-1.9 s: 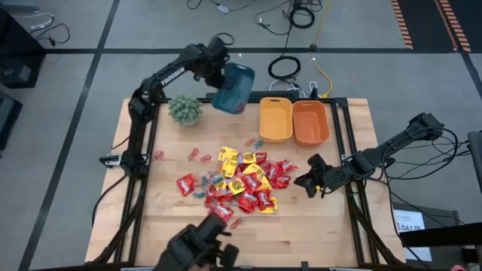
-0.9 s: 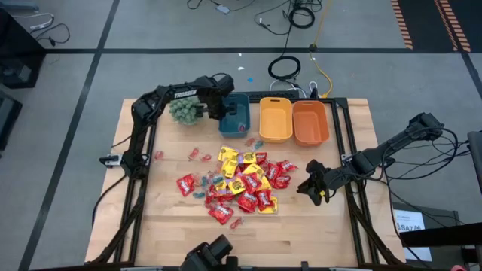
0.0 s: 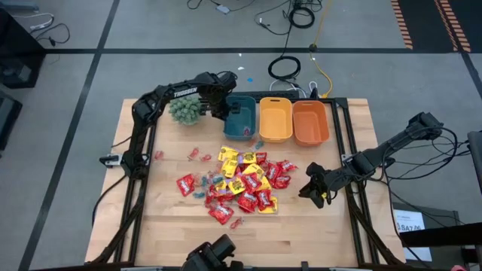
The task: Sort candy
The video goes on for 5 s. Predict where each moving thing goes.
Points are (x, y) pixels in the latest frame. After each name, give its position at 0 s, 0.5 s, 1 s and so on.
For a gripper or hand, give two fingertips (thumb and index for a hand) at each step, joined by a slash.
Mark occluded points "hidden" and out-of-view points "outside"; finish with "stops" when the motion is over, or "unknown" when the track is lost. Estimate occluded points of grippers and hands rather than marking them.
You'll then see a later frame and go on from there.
robot's left gripper: (224, 120)/(226, 120) (224, 121)/(226, 121) (224, 121)/(226, 121) (224, 120)/(226, 120) (224, 120)/(226, 120) (224, 120)/(226, 120) (219, 119)/(230, 120) (227, 113)/(240, 113) (218, 106)/(232, 108) (213, 115)/(228, 124) (222, 130)/(231, 144)
robot's right gripper: (299, 196)/(300, 193) (300, 200)/(301, 197) (300, 201)/(300, 198) (300, 200)/(300, 198) (300, 200)/(300, 198) (300, 200)/(301, 198) (300, 200)/(301, 198) (300, 200)/(301, 198) (300, 200)/(301, 198) (297, 193)/(298, 191) (287, 171)/(288, 169)

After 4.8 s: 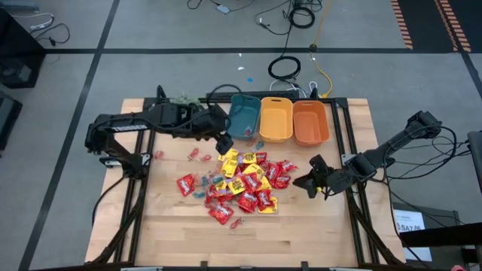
hand on the right: outside outside outside outside outside (269, 248)/(276, 241) (266, 242)/(272, 234) (265, 240)/(271, 235) (262, 239)/(270, 235) outside outside
robot's left gripper: (220, 123)/(231, 137) (219, 143)/(226, 155) (207, 137)/(211, 150) (206, 136)/(208, 150) (204, 136)/(207, 149) (204, 134)/(208, 146) stops
robot's right gripper: (293, 183)/(294, 181) (281, 140)/(283, 138) (248, 111)/(251, 109) (241, 103)/(244, 101) (245, 93)/(250, 87) (245, 99)/(248, 93) (250, 99)/(252, 93) (248, 96)/(249, 96) (242, 96)/(242, 95) (243, 98)/(244, 94) (261, 98)/(264, 94)

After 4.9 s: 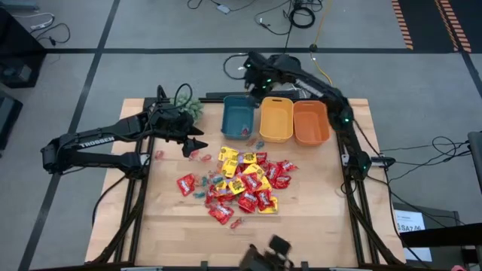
robot's left gripper: (204, 134)/(208, 145) (203, 134)/(207, 146) (205, 132)/(209, 143) (205, 130)/(210, 140) (177, 133)/(190, 140) (186, 143)/(197, 150) (190, 150)/(195, 154) (198, 149)/(198, 150) (195, 150)/(197, 151) (189, 150)/(196, 156) (192, 156)/(196, 160)
robot's right gripper: (257, 96)/(259, 92) (274, 132)/(278, 129) (281, 164)/(285, 162) (280, 168)/(283, 165) (282, 169)/(285, 165) (283, 169)/(285, 166) (294, 170)/(297, 167) (297, 165)/(302, 163) (297, 165)/(301, 163) (297, 166)/(301, 163) (290, 180)/(292, 176)

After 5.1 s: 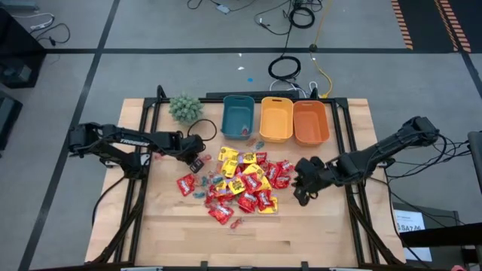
robot's left gripper: (193, 157)/(195, 158) (208, 136)/(208, 136) (236, 103)/(238, 106) (234, 104)/(239, 110) (193, 112)/(200, 117) (160, 146)/(168, 147) (160, 150)/(164, 155) (153, 152)/(158, 158) (152, 152)/(159, 159) (153, 156)/(154, 157) (183, 140)/(184, 140)
robot's right gripper: (292, 185)/(295, 181) (304, 199)/(306, 195) (301, 196)/(304, 191) (300, 197)/(302, 193) (300, 197)/(302, 192) (300, 197)/(302, 192) (298, 199)/(300, 194) (296, 200)/(299, 196) stops

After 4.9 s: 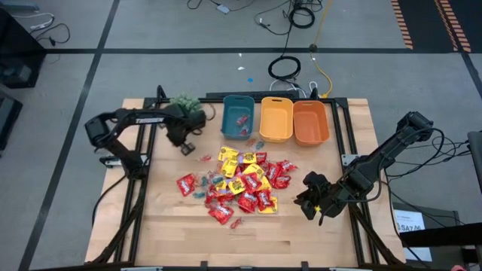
red Skittles packet: (286, 166) (286, 166) (286, 166) (286, 166) (286, 166) (286, 166) (286, 166) (290, 158) (305, 135) (312, 123) (307, 135)
robot's left gripper: (176, 143)/(176, 143) (220, 120)/(221, 120) (236, 106)/(238, 108) (234, 106)/(239, 112) (221, 115)/(225, 122) (204, 138)/(207, 145) stops
robot's right gripper: (294, 201)/(297, 198) (294, 201)/(297, 197) (294, 200)/(296, 196) (294, 200)/(296, 196) (289, 185)/(292, 180) (287, 162)/(297, 155) (284, 169)/(294, 163) (293, 169)/(294, 169) (307, 131)/(307, 131) (313, 116)/(319, 116) (309, 117)/(321, 116)

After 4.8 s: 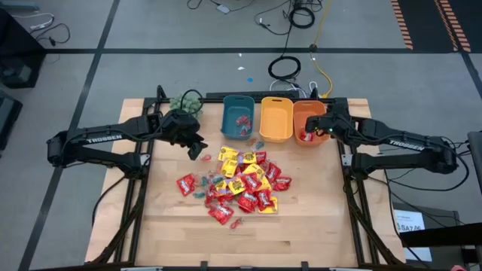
red Skittles packet: (281, 184) (281, 184) (281, 184) hidden hidden (313, 129) (312, 129) stops
robot's right gripper: (310, 117)/(321, 117) (301, 124)/(312, 121) (284, 165)/(289, 156) (282, 188)/(286, 180) (292, 185)/(292, 185) (307, 142)/(307, 142) (314, 114)/(320, 113) (309, 116)/(324, 113) (307, 119)/(321, 115) (281, 143)/(288, 133) (271, 171)/(275, 158)

